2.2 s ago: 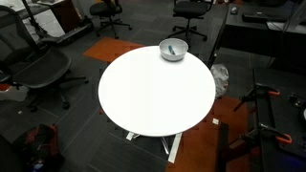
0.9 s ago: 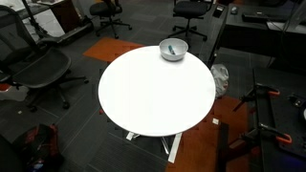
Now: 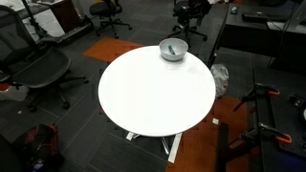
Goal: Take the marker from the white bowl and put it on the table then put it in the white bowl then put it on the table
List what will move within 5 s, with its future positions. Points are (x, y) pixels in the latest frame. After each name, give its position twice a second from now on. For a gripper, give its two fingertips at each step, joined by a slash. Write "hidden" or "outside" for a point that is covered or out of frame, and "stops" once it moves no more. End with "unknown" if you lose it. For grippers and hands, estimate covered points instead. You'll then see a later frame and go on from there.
teal and black marker: (172, 50) (172, 50) (172, 50) (172, 50) (172, 50) (172, 50) (172, 48) (171, 41) (166, 29) (159, 33) (156, 47)
gripper: (197, 25)/(183, 32) (186, 35)/(171, 39) (182, 41)/(168, 44) (180, 44)/(166, 47) (180, 47)/(166, 49) (177, 51)/(169, 52) (175, 52)/(172, 52) (173, 41)/(170, 41) (167, 27)/(164, 28) (158, 32)/(155, 33) (155, 46)/(153, 48)

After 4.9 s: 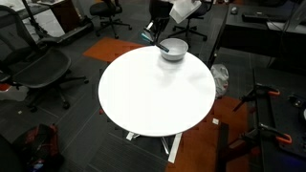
teal and black marker: (155, 43) (156, 58) (154, 69) (151, 77) (149, 82) stops
gripper: (155, 42)/(152, 44) (157, 58)/(155, 60) (154, 68)/(152, 70) (152, 70)/(149, 74) (151, 62)/(143, 71) (150, 44)/(142, 55) (155, 29)/(149, 40) (156, 34)/(151, 46) (159, 44)/(155, 57) (161, 57)/(156, 71) (160, 65)/(154, 78)

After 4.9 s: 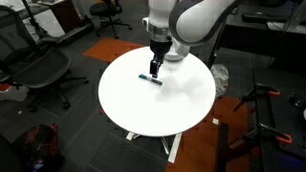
teal and black marker: (151, 80) (150, 81) (149, 82) (150, 81) (149, 81) (149, 79) (148, 62) (155, 45) (163, 40) (168, 39) (169, 48)
gripper: (160, 64)/(155, 77) (158, 68)/(152, 80) (154, 71)/(147, 83) (151, 73)/(145, 84) (149, 77)/(146, 83) (147, 78)/(145, 80) (146, 61)/(145, 63) (154, 44)/(152, 45) (165, 41)/(162, 42) (171, 39)/(168, 40) (175, 39)/(165, 40)

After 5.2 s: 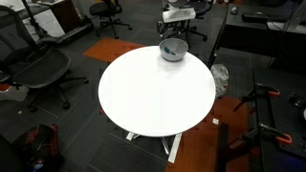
gripper: (177, 37)/(164, 39) (179, 28)/(164, 30) (182, 22)/(167, 24) (180, 26)/(166, 30) (182, 34)/(169, 39) (180, 40)/(167, 44) (178, 43)/(166, 48) (177, 46)/(165, 51) (175, 49)/(166, 53) (172, 52)/(170, 53) (170, 46)/(168, 47)

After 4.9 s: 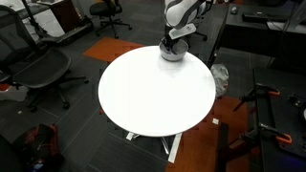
teal and black marker: (170, 49) (169, 36) (168, 29) (173, 38) (174, 52) (172, 64) (169, 71) (167, 80) stops
gripper: (171, 49)/(169, 50) (168, 36)/(166, 37) (166, 27)/(163, 28) (169, 35)/(167, 37) (168, 51)/(166, 53) (168, 63)/(166, 65) (164, 70)/(163, 72) (163, 74)/(162, 77) (163, 67)/(157, 77) (161, 53)/(153, 65) (163, 40)/(157, 52)

